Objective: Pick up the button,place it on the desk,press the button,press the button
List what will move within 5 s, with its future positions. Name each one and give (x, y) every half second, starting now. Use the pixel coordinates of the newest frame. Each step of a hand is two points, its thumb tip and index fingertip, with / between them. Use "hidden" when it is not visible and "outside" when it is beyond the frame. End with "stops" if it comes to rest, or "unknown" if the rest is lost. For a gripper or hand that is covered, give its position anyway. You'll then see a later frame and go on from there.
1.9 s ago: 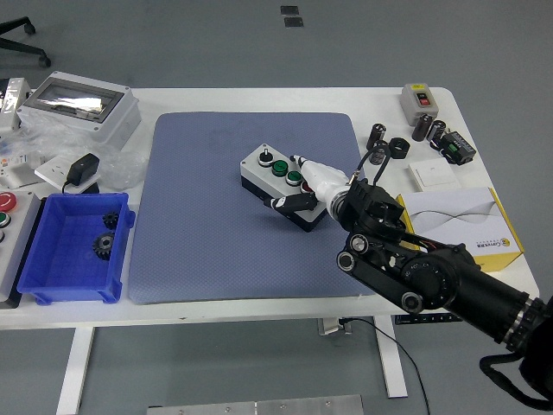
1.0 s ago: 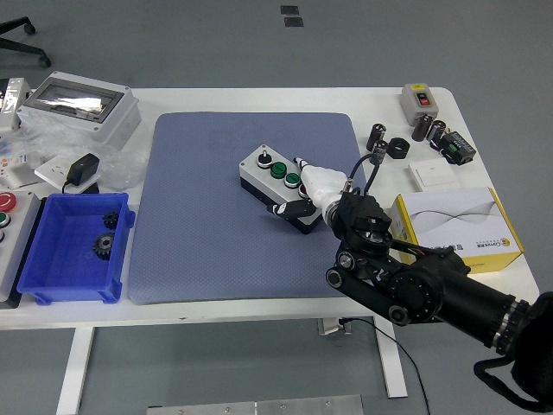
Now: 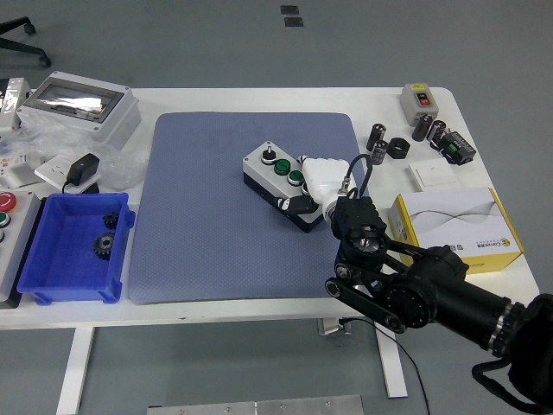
grey push-button control box: (284, 187) (269, 182) (241, 201) (242, 214) (245, 221) (246, 224) (246, 225) (247, 227) (248, 228) (250, 229) (255, 231)
white and black robot hand: (275, 202)/(299, 159) (265, 200)/(280, 153) (242, 223)/(244, 170) (246, 235)/(241, 183) (250, 242)/(240, 191) (251, 245)/(241, 194) (251, 246)/(241, 195) (252, 247)/(241, 198) (255, 247)/(242, 200) (258, 247)/(243, 200) (263, 249)/(248, 202)

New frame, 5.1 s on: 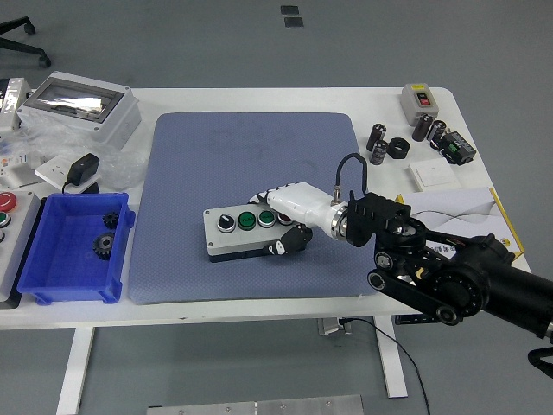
white and black robot hand: (264, 249)/(249, 202) (269, 244)/(252, 195) (274, 239)/(257, 190) (281, 233)/(260, 183) (328, 197)/(309, 140) (331, 210)/(308, 172) (320, 212)/(297, 197) (315, 218)/(294, 205) (314, 213)/(291, 198) (314, 182)/(290, 158) (340, 175)/(330, 136)

